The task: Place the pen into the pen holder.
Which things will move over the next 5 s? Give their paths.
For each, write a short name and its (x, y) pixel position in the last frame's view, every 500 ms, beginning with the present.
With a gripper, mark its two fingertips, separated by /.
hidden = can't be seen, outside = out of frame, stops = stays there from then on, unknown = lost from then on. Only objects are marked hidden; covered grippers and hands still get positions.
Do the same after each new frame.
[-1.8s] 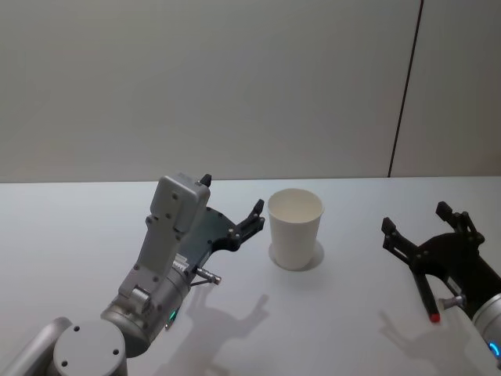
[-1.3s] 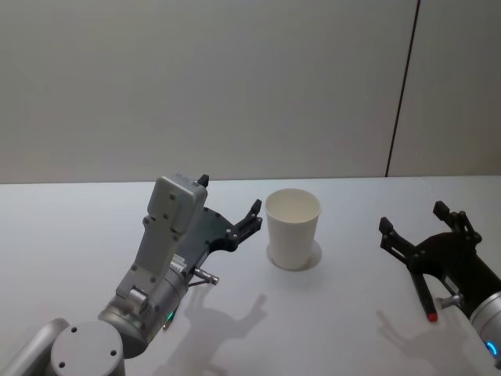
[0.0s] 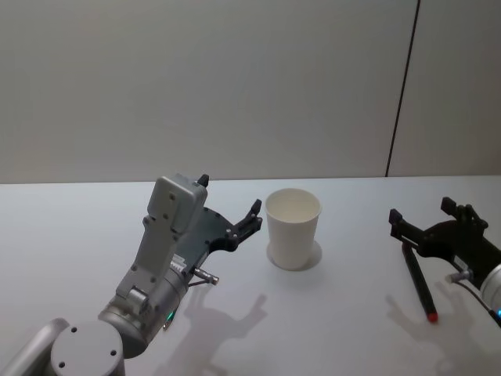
robot's right gripper: (394, 217)/(443, 203) (390, 211)/(438, 200) (391, 210)/(438, 200) (394, 220)/(441, 214) (396, 234)/(442, 231) (392, 237)/(437, 235) (386, 240)/(429, 238) (383, 248)/(426, 246) (381, 249)/(424, 247) (384, 247)/(427, 244) (385, 248)/(428, 244)

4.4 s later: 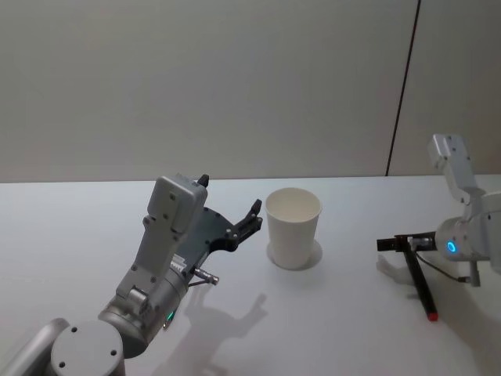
black marker with red ends: (420, 282) (420, 282) (420, 282) (420, 282) (423, 283) (423, 277) (423, 252) (421, 225) (419, 198) (414, 170) (392, 146)
robot's right gripper: (383, 247)/(427, 244) (386, 248)/(429, 244) (384, 249)/(425, 246) (391, 251)/(415, 249) (402, 253)/(409, 252) (403, 246)/(410, 245) (402, 219)/(410, 218) (400, 191)/(408, 189) (396, 160)/(405, 157) (392, 131)/(400, 127) (381, 105)/(390, 101)

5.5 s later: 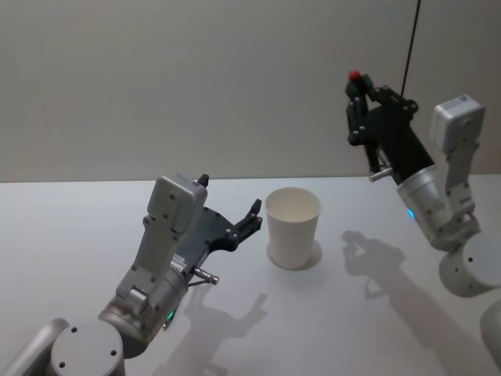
black marker with red ends: (366, 124) (336, 122) (319, 129) (307, 144) (301, 152) (293, 159) (282, 190) (295, 210) (301, 211) (288, 211) (288, 211)
robot's right gripper: (351, 86)/(360, 81) (326, 84)/(334, 80) (310, 91)/(318, 87) (296, 105)/(304, 102) (287, 116)/(295, 113) (279, 122)/(287, 119) (274, 129)/(284, 125) (268, 135)/(298, 122) (270, 137)/(313, 118) (294, 134)/(338, 117) (335, 139)/(380, 124)

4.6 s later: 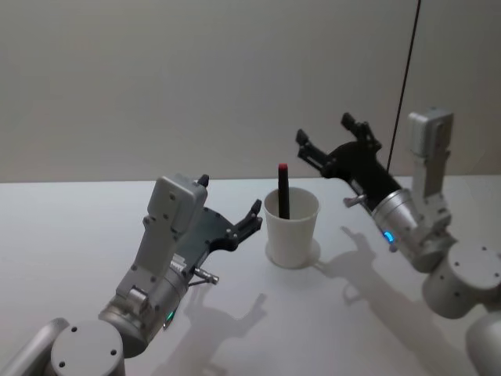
robot's left gripper: (206, 180)/(256, 206) (206, 180)/(256, 206) (206, 180)/(256, 206) (206, 180)/(256, 206) (206, 180)/(256, 206) (205, 181)/(255, 207) (203, 188)/(252, 214) (187, 199)/(235, 224) (164, 215)/(212, 239) (148, 228)/(197, 246) (146, 244)/(196, 257)
robot's right gripper: (302, 135)/(346, 118) (344, 141)/(390, 126) (377, 157)/(425, 142) (401, 175)/(450, 162) (415, 189)/(465, 177) (420, 194)/(469, 182) stops

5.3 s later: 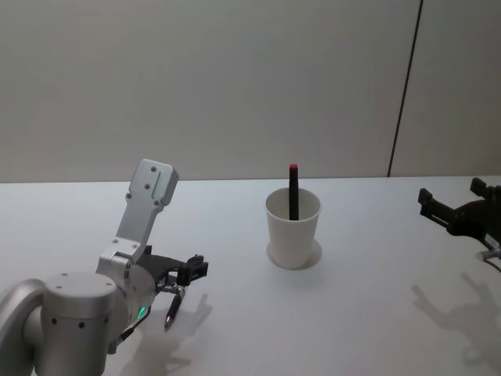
clear pen with black grip: (180, 292) (180, 292) (180, 292) (180, 292) (180, 292) (180, 292) (179, 292) (176, 290) (172, 282) (171, 249) (175, 211)
robot's left gripper: (146, 254)/(196, 265) (143, 267)/(192, 277) (145, 278)/(193, 290) (148, 287)/(195, 301) (149, 291)/(195, 304) (151, 293)/(188, 303) (160, 301)/(174, 305) (163, 305)/(169, 307) (161, 294)/(168, 296) (157, 261)/(164, 263) (162, 226)/(169, 229)

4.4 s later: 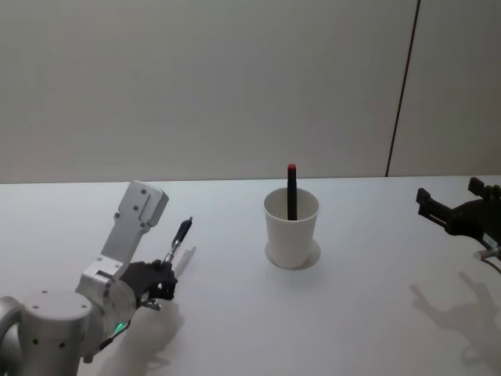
clear pen with black grip: (170, 256) (174, 219) (195, 188) (230, 178) (266, 176) (297, 178) (324, 180) (340, 183) (352, 185) (355, 186) (356, 186)
robot's left gripper: (158, 268)/(165, 270) (160, 233)/(167, 236) (179, 201)/(186, 205) (211, 191)/(218, 195) (246, 191)/(252, 196) (276, 192)/(281, 197) (302, 193)/(308, 199) (322, 197)/(328, 203) (330, 200)/(336, 206) stops

